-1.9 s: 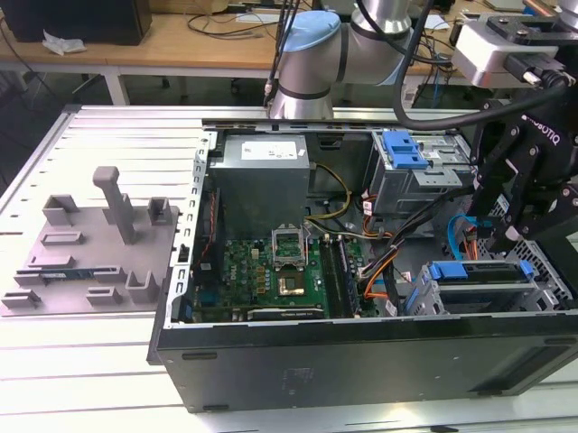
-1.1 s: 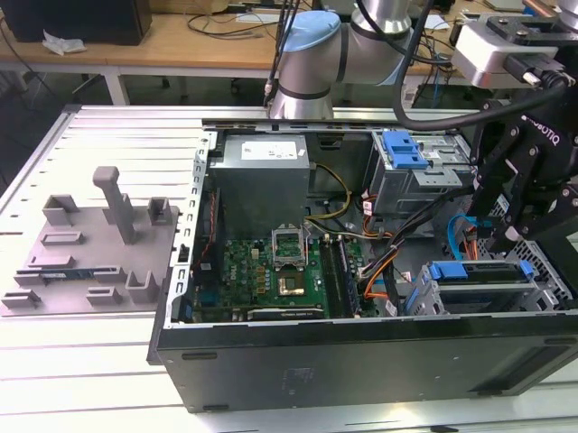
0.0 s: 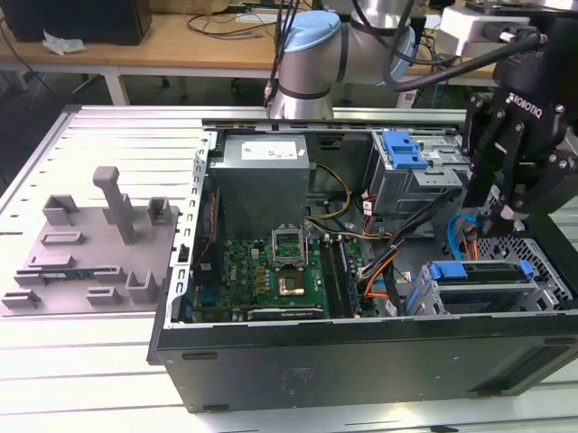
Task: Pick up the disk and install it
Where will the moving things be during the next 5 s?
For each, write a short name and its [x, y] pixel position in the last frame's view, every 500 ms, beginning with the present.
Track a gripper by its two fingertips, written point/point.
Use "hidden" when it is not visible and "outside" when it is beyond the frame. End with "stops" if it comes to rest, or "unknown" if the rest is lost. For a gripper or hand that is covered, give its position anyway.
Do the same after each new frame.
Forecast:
gripper: [473, 205]/[495, 231] [494, 215]/[521, 239] [514, 214]/[543, 237] [525, 213]/[555, 235] [529, 210]/[561, 228] [532, 208]/[562, 226] [527, 207]/[554, 224] [515, 199]/[540, 214] [510, 195]/[534, 208] [504, 199]/[525, 213] [495, 196]/[515, 208]

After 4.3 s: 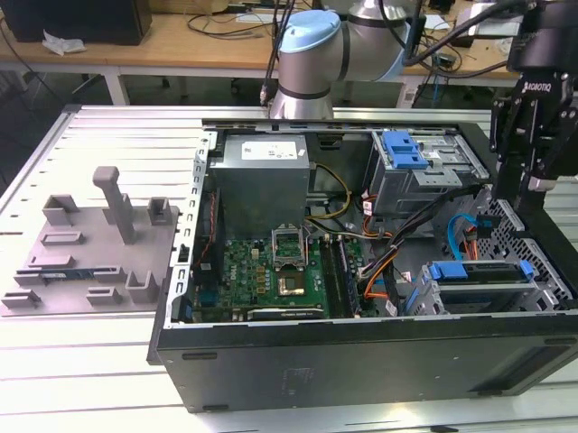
gripper: [507, 196]/[529, 209] [501, 201]/[522, 214] [495, 195]/[514, 207] [491, 198]/[510, 210] [488, 203]/[506, 216] [490, 207]/[501, 216] [488, 209]/[499, 218] [485, 214]/[496, 223] stops

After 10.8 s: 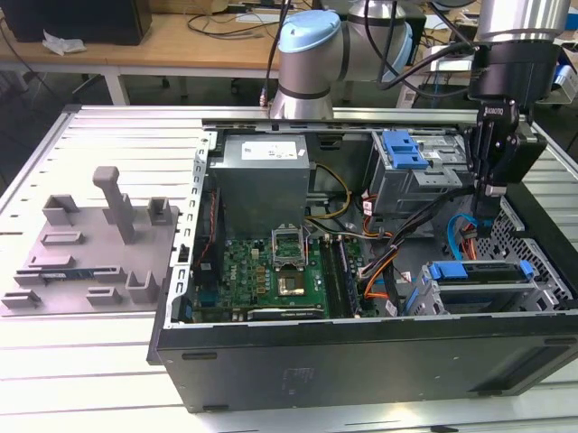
black SATA power connector: [482, 230] [483, 231] [485, 231] [489, 232] [493, 235] [495, 238] [496, 240] [497, 242] [498, 244] [501, 244] [502, 246]
gripper: [485, 212]/[488, 214] [486, 214]/[489, 216] [492, 221]/[494, 223] [496, 222]/[499, 224] [502, 228]/[505, 230] [501, 232]/[504, 235] [501, 237]/[504, 240] [502, 241]/[505, 244] stops

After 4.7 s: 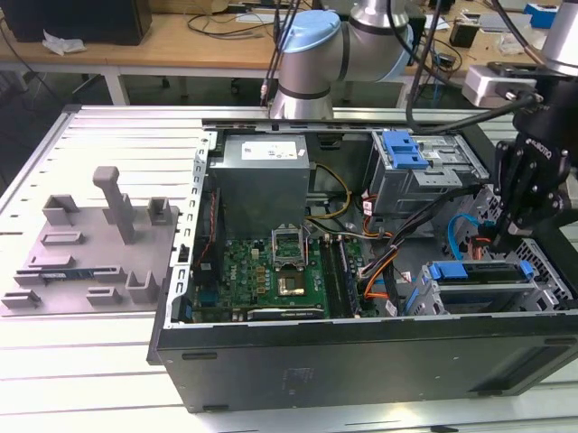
gripper: [503, 241]/[506, 245] [504, 242]/[506, 246] [507, 245]/[509, 249] [510, 249]/[512, 253] [511, 249]/[514, 253] [511, 249]/[514, 254] [510, 249]/[513, 254] [506, 245]/[509, 249] [507, 247]/[510, 252] stops

